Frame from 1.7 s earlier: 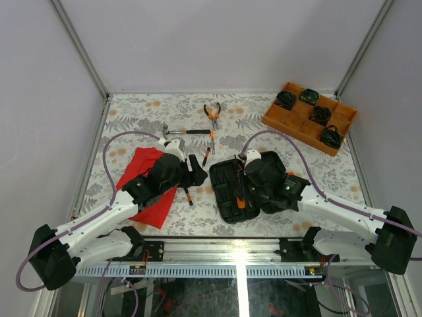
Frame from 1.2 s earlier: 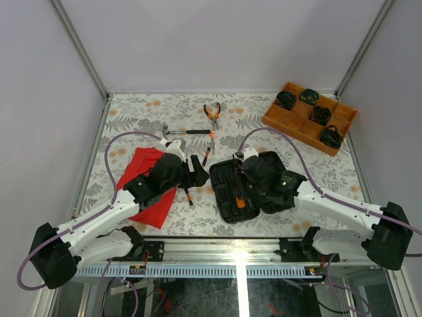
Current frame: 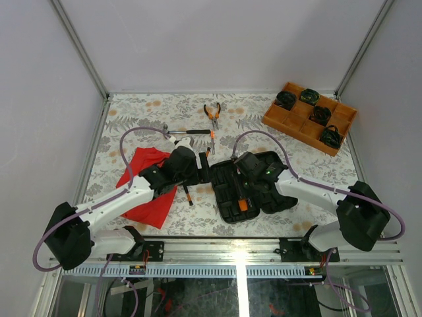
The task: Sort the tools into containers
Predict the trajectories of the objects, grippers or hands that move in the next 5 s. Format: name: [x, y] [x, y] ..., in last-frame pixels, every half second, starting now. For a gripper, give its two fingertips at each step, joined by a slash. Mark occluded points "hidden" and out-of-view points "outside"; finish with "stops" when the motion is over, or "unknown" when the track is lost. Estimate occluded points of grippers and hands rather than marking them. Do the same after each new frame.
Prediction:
large orange and black screwdriver: [238, 188] [240, 193] [239, 194] [237, 195] [237, 195] [237, 195] [236, 195] [234, 197] stops
robot's left gripper: [194, 177]/[212, 175] [196, 177]/[214, 175] [198, 174]/[215, 173] [196, 170]/[213, 168] [189, 167]/[208, 165] [192, 172]/[209, 170] [198, 181]/[214, 180] [202, 180]/[216, 180] [210, 173]/[222, 173] [200, 175]/[213, 175] [199, 177]/[211, 177]
robot's right gripper: [237, 197]/[242, 195] [240, 203]/[244, 201] [238, 205]/[244, 203] [237, 203]/[245, 200] [240, 200]/[245, 198] [239, 202]/[244, 201] [239, 204]/[242, 204] [236, 207]/[239, 206] [238, 199]/[242, 198] [251, 198]/[258, 198] [248, 204]/[256, 203]

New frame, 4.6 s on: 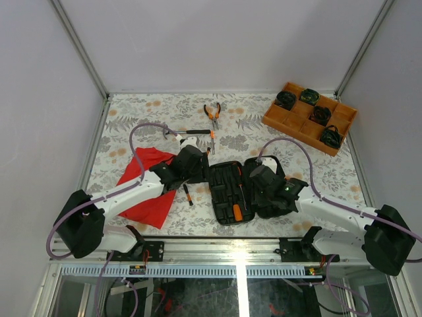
black tool case: [249, 190] [247, 191] [241, 193] stops
large orange and black screwdriver: [233, 197] [231, 197] [224, 195] [224, 195] [223, 195] stops
robot's left gripper: [197, 175]/[210, 174] [199, 178]/[212, 178] [201, 180]/[213, 180] [215, 199]/[223, 199] [219, 202]/[225, 203] [218, 205]/[223, 205] [216, 206]/[220, 207] [217, 207]/[220, 207] [214, 205]/[220, 206] [214, 203]/[220, 204] [216, 206]/[219, 207]
robot's right gripper: [251, 198]/[259, 198] [245, 205]/[253, 205] [239, 196]/[246, 196] [249, 190]/[256, 191] [242, 203]/[249, 204] [237, 202]/[242, 203] [238, 199]/[244, 200] [235, 191]/[241, 191] [233, 187]/[239, 187] stops

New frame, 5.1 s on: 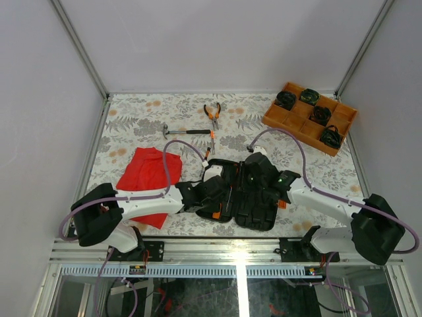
robot's right gripper: [233, 184]/[239, 185] [228, 175]/[230, 175] [228, 174]/[228, 174] [226, 174]/[226, 174] [226, 175]/[226, 175] [226, 174]/[226, 174] [228, 174]/[228, 174] [228, 175]/[228, 175] [228, 175]/[228, 175] [229, 172]/[229, 172] [232, 171]/[232, 171]

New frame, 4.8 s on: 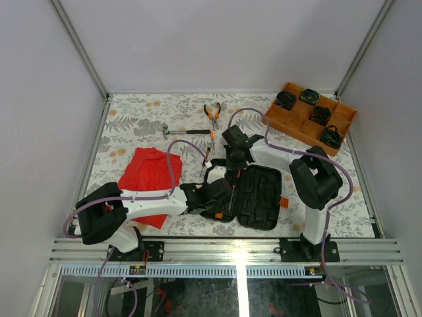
robot's left gripper: [218, 206]/[221, 207] [219, 208]/[221, 208] [218, 202]/[225, 204] [198, 191]/[205, 191] [191, 203]/[197, 203] [197, 208]/[202, 208] [192, 196]/[200, 195] [183, 188]/[194, 186] [180, 189]/[192, 187] [183, 193]/[190, 192] [190, 194]/[190, 194]
robot's right gripper: [232, 171]/[232, 171] [230, 164]/[232, 164] [246, 177]/[252, 177] [261, 191]/[264, 191] [261, 189]/[263, 189] [260, 175]/[263, 175] [263, 158]/[269, 158] [270, 171]/[279, 171] [270, 186]/[280, 186] stops

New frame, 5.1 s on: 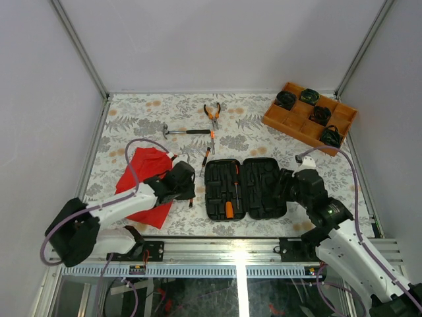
small orange and black screwdriver: [193, 192] [206, 176] [208, 177] [209, 178] [210, 178] [215, 176] [219, 174] [227, 177] [232, 188] stops
robot's left gripper: [192, 193]/[193, 193] [206, 179]/[207, 179] [211, 182]/[212, 182] [210, 182]/[211, 183] [210, 182]/[211, 182] [210, 181]/[210, 181] [208, 181]/[213, 182] [204, 174]/[211, 174] [207, 170]/[215, 172] [220, 187]/[227, 190] [223, 200]/[228, 203]
robot's right gripper: [268, 185]/[279, 186] [257, 166]/[265, 168] [216, 172]/[222, 171] [209, 170]/[213, 170] [205, 173]/[209, 174] [207, 174]/[208, 174] [216, 170]/[217, 170] [228, 168]/[229, 167] [223, 186]/[224, 184] [228, 195]/[228, 193] [230, 195]/[229, 193]

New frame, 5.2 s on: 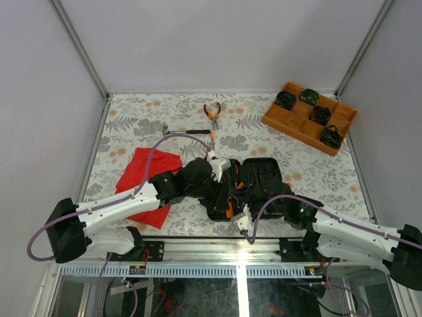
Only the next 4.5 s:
small orange and black screwdriver: [233, 191] [231, 187] [229, 183] [227, 176] [226, 171] [224, 169] [224, 169] [227, 170] [228, 170] [230, 171]
robot's left gripper: [226, 206]/[229, 208] [228, 205]/[228, 205] [221, 199]/[222, 199] [220, 192]/[220, 192] [221, 189]/[221, 189] [219, 188]/[219, 188] [219, 188]/[219, 188] [223, 187]/[223, 187] [224, 189]/[224, 189] [225, 189]/[227, 189]
robot's right gripper: [230, 195]/[229, 193] [234, 200]/[228, 183] [233, 195]/[240, 173] [235, 184]/[250, 168] [225, 181]/[242, 173] [226, 174]/[243, 175] [234, 167]/[247, 171] [232, 158]/[238, 162] [227, 161]/[229, 164] [229, 165]/[229, 165]

